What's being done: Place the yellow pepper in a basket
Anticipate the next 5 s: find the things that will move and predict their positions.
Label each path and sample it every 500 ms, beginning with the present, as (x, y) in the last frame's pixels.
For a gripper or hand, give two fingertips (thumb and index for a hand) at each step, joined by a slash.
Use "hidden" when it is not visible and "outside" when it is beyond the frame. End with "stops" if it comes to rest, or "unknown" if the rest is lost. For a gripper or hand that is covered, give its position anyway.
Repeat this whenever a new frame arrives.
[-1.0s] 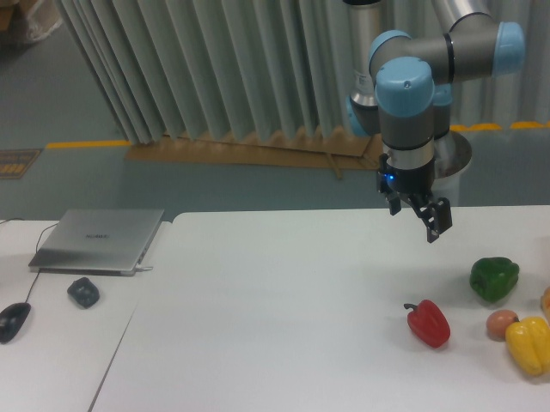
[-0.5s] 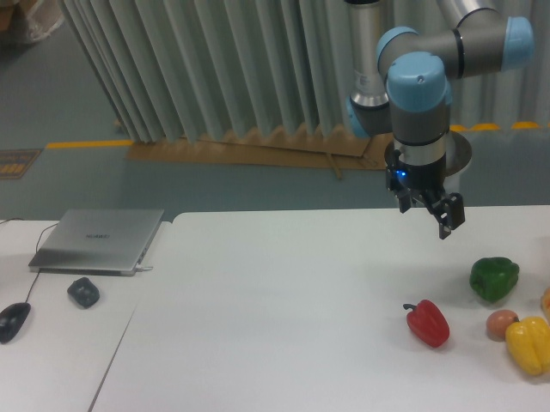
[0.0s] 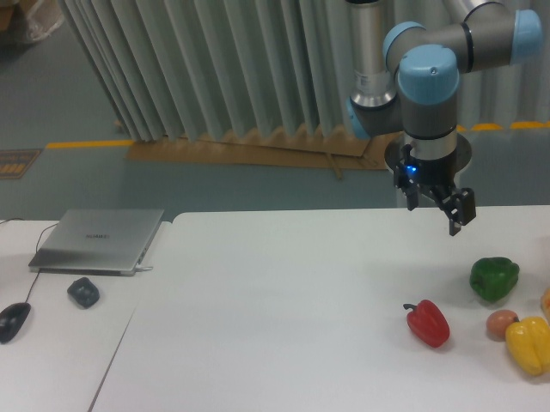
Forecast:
human hand: outside outside outside outside (58, 375)/(70, 378) outside outside outside outside outside (2, 352)/(12, 343)
gripper: (456, 233)/(418, 211) (458, 232)/(420, 211) (469, 231)/(428, 211) (481, 229)/(438, 210) (493, 228)/(447, 211) outside/(513, 239) outside/(531, 289) outside/(522, 317) outside/(519, 323) outside/(509, 331) outside/(510, 334)

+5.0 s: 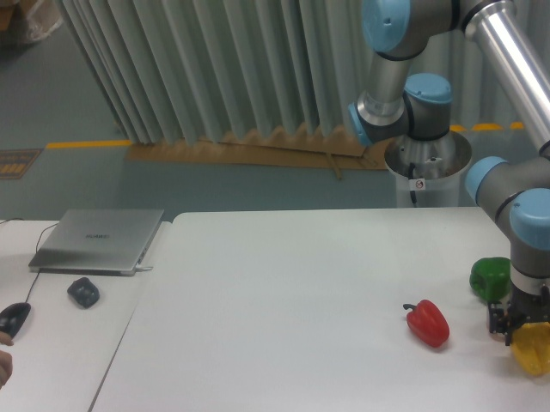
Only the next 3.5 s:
yellow bell pepper: (534, 346) (538, 335) (546, 297) hidden hidden hidden hidden hidden
brown egg: (504, 325) (504, 327) (508, 328) (519, 337) (521, 340) (520, 339) (511, 331) (513, 333)
human hand: (2, 352)/(12, 343) (14, 348)/(37, 345) (6, 346)/(25, 341) outside outside (0, 367)/(3, 359) (0, 378)/(9, 373) outside
gripper: outside/(510, 334) outside/(527, 331) outside/(537, 292) outside outside outside outside outside

